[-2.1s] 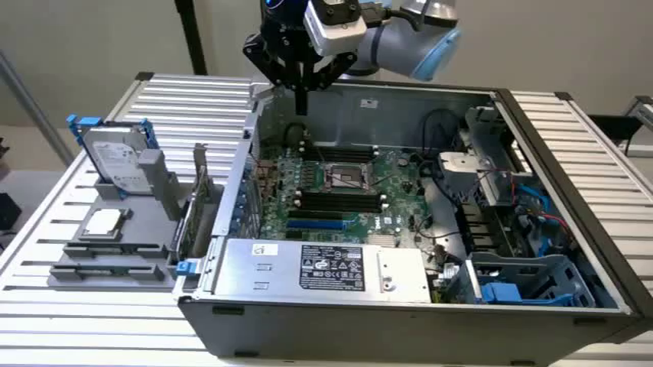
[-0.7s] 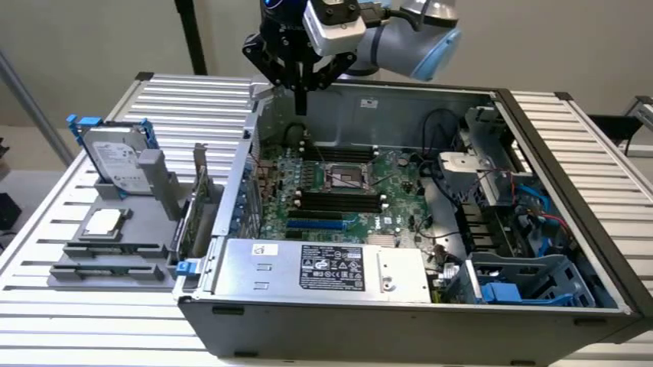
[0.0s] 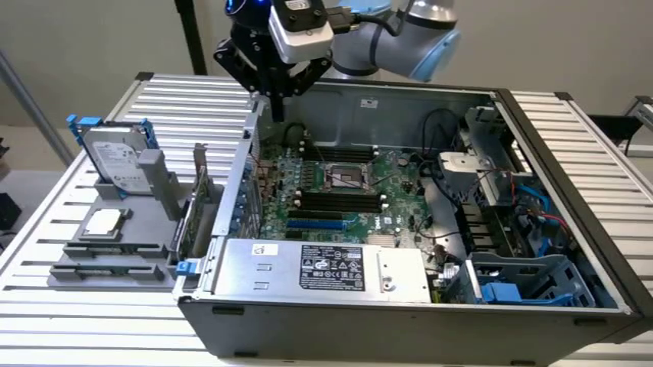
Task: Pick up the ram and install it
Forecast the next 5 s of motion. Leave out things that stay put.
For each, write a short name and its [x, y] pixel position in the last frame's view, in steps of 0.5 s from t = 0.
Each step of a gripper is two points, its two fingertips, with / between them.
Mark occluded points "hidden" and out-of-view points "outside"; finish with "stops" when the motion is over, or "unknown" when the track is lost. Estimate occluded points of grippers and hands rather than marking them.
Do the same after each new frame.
gripper: [282, 116]/[281, 116] [263, 120]/[263, 120] [244, 123]/[244, 123] [225, 126]/[225, 126] [205, 128]/[205, 128] [185, 131]/[184, 131] [164, 134]/[163, 134] [142, 137]/[142, 137] [120, 141]/[120, 141] [101, 147]/[101, 147] [91, 154]/[90, 154]

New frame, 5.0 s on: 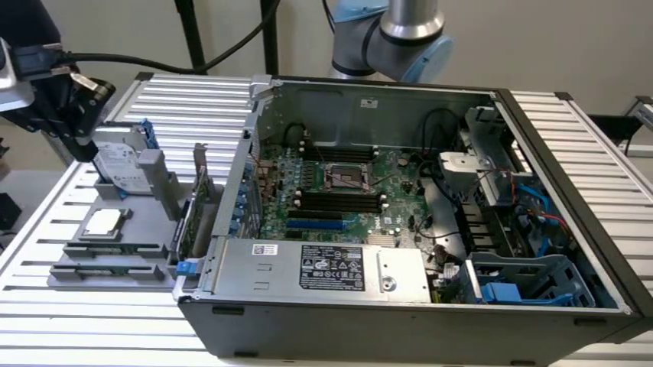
gripper: [91, 154]/[90, 154] [81, 161]/[80, 161] [72, 166]/[71, 166] [65, 171]/[65, 171] [63, 174]/[62, 174] [62, 176]/[61, 176] stops

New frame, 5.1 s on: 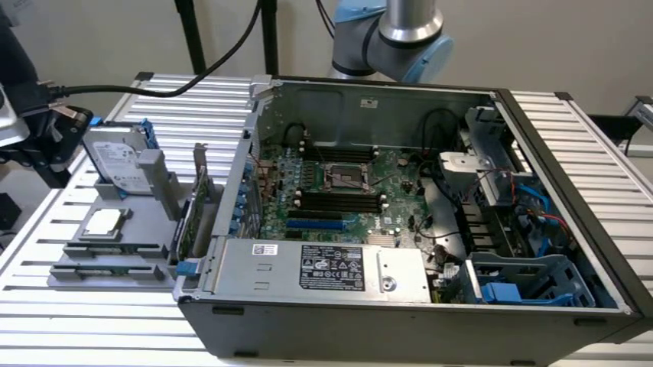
gripper: [62, 181]/[62, 181] [64, 184]/[63, 184] [65, 187]/[64, 187] [66, 190]/[66, 190] [67, 193]/[67, 193] [69, 196]/[68, 196] [69, 198]/[69, 198] [70, 200]/[69, 200] stops

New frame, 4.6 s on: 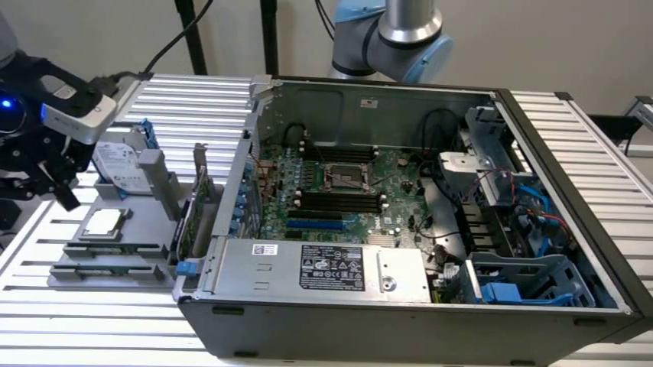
gripper: [71, 204]/[70, 204] [71, 205]/[71, 205] [72, 206]/[71, 207] [72, 208]/[72, 208] [72, 209]/[72, 209] [73, 210]/[73, 211] [73, 211]/[73, 212] [74, 212]/[74, 213] [75, 213]/[75, 213] [78, 208]/[72, 218] [82, 206]/[72, 224]

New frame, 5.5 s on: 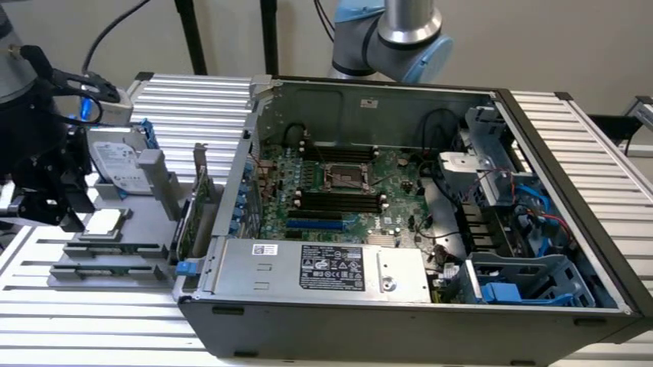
gripper: [85, 211]/[76, 228] [88, 216]/[79, 233] [91, 221]/[82, 239] [93, 227]/[84, 244] [96, 231]/[87, 249] [99, 235]/[91, 253] [102, 239]/[93, 256] [105, 243]/[96, 260] [107, 248]/[98, 265] [109, 252]/[100, 270] [111, 256]/[103, 273]

